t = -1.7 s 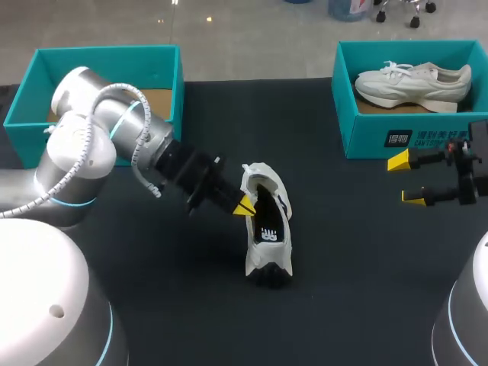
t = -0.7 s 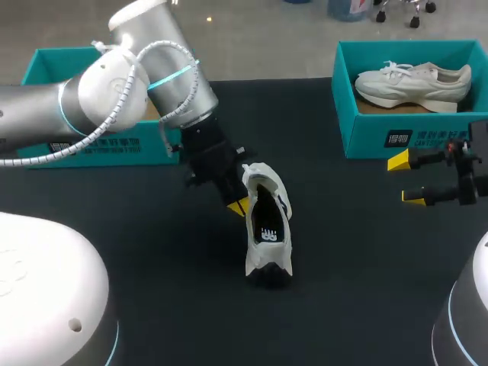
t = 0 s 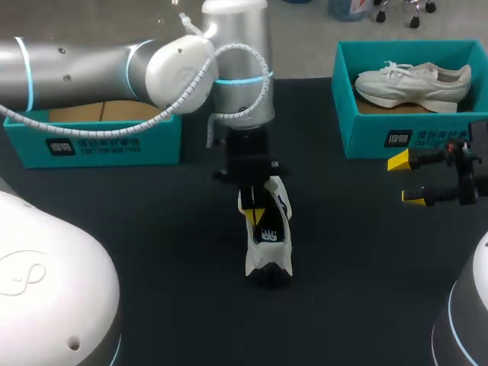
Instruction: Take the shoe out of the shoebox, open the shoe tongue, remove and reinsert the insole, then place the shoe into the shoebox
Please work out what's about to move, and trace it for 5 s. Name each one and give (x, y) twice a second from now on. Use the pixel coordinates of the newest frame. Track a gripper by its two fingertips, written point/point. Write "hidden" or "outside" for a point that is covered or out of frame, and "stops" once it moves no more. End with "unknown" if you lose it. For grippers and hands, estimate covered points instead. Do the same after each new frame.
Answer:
robot's left gripper: (254, 221)/(254, 221) (261, 229)/(261, 229) (264, 243)/(264, 243) (268, 238)/(267, 238) (266, 249)/(266, 249) (271, 241)/(270, 241) (269, 241)/(269, 241) (272, 242)/(271, 242) (271, 247)/(271, 247) (274, 245)/(273, 245) (266, 228)/(266, 228)

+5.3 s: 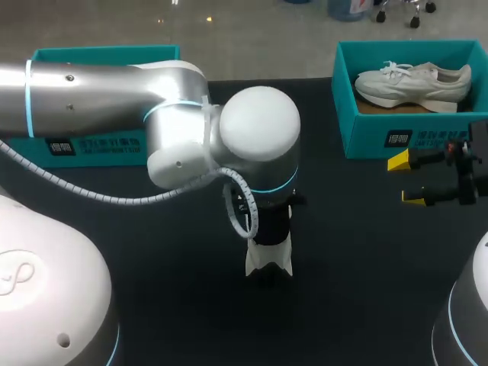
robot's left gripper: (268, 222)/(268, 222) (262, 218)/(262, 218) (271, 211)/(270, 211) (275, 210)/(260, 212) (281, 207)/(243, 213) (280, 197)/(241, 203) (276, 179)/(237, 186) (269, 146)/(229, 153) (256, 149)/(237, 151) (249, 154)/(248, 154) (248, 172)/(248, 172)

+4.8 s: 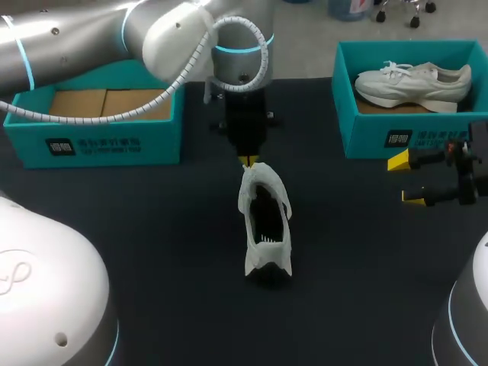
robot's left gripper: (249, 163)/(249, 163) (249, 182)/(248, 182) (252, 191)/(251, 191) (259, 176)/(259, 176) (275, 182)/(274, 182) (271, 191)/(271, 191) (259, 186)/(258, 186) (256, 200)/(256, 200) (255, 197)/(255, 197) (262, 202)/(262, 203) (265, 208)/(265, 208)

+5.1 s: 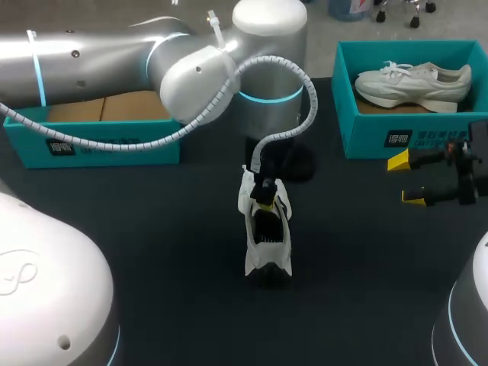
white sneaker with black trim: (266, 226) (266, 226) (266, 226) (266, 226) (266, 226) (266, 225) (272, 217) (272, 197) (268, 161) (257, 132) (257, 132)
robot's left gripper: (266, 208)/(266, 209) (270, 222)/(270, 223) (267, 228)/(270, 254) (271, 243)/(269, 279) (272, 253)/(271, 286) (271, 259)/(272, 280) (271, 267)/(271, 274) (277, 249)/(278, 256) (275, 219)/(277, 227) (263, 184)/(265, 191) (264, 184)/(266, 191)

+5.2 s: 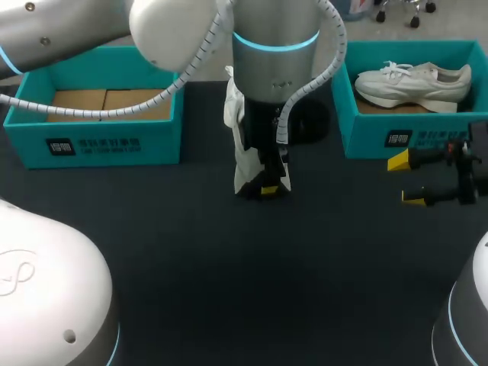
white sneaker with black trim: (257, 132) (241, 119) (215, 106) (172, 96) (124, 94) (77, 87) (34, 80) (18, 75) (16, 70) (10, 53) (17, 45)
robot's left gripper: (264, 184)/(266, 191) (255, 176)/(257, 183) (223, 157)/(225, 163) (178, 144)/(180, 150) (130, 138)/(131, 144) (76, 124)/(77, 129) (33, 115)/(33, 120) (12, 107)/(12, 111) (12, 107)/(12, 111) outside outside

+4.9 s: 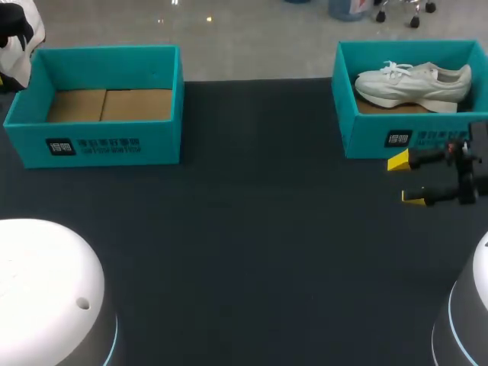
white sneaker with black trim: (13, 43) (32, 53) (40, 52) (51, 55) (58, 70) (66, 75) (74, 76) (83, 87) (93, 104) (98, 113) (103, 122)
robot's left gripper: outside outside outside outside outside outside (9, 78)/(1, 79) (22, 88)/(14, 88) (34, 107)/(27, 108) (44, 121)/(37, 122) (48, 127)/(41, 127)

